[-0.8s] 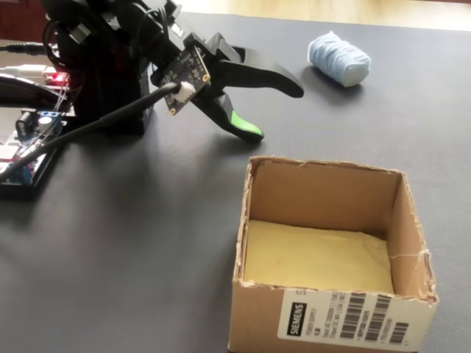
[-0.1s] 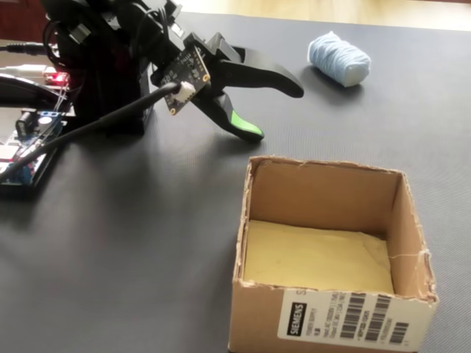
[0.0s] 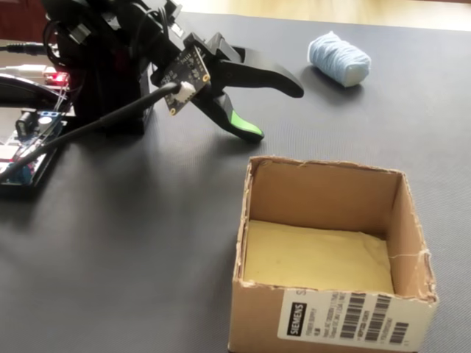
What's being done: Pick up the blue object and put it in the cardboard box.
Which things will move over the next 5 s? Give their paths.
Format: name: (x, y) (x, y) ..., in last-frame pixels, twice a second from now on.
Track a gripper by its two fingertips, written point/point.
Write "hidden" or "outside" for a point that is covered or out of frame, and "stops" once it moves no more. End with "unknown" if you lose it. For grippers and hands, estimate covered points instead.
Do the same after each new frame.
black robot gripper: (261, 138)/(301, 94) (261, 138)/(301, 94) (261, 138)/(301, 94) (261, 138)/(301, 94) (261, 138)/(301, 94) (261, 138)/(301, 94) (260, 119)/(295, 72) (253, 100)/(282, 51) (260, 76)/(292, 28) (294, 64)/(335, 27) (309, 74)/(350, 43)

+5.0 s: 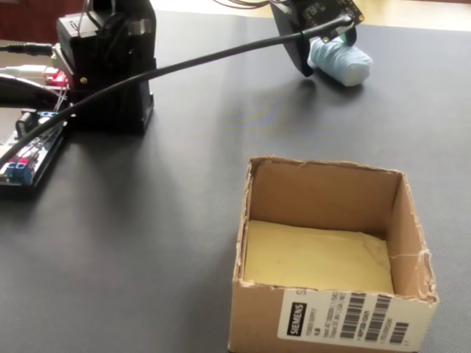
light blue yarn spool: (340, 59) (347, 58) (351, 59) (345, 62) (338, 65) (331, 74) (320, 124) (317, 213) (339, 227) stops
black robot gripper: (309, 74)/(350, 43) (320, 73)/(357, 45) (328, 73)/(362, 46) (322, 77)/(359, 49) (317, 81)/(357, 52) (310, 92)/(352, 63) (301, 130)/(338, 107) (308, 161)/(332, 135) (338, 124)/(369, 84) (315, 120)/(347, 77) (292, 116)/(325, 70)

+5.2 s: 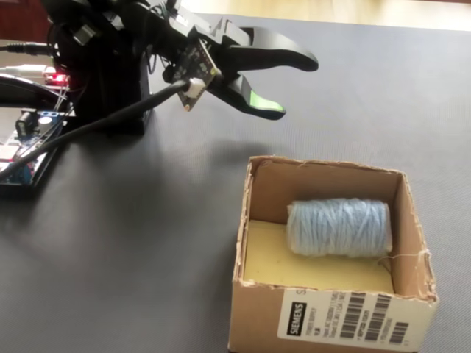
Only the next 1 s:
black robot gripper: (283, 114)/(316, 68) (273, 121)/(308, 79) (263, 129)/(301, 90)

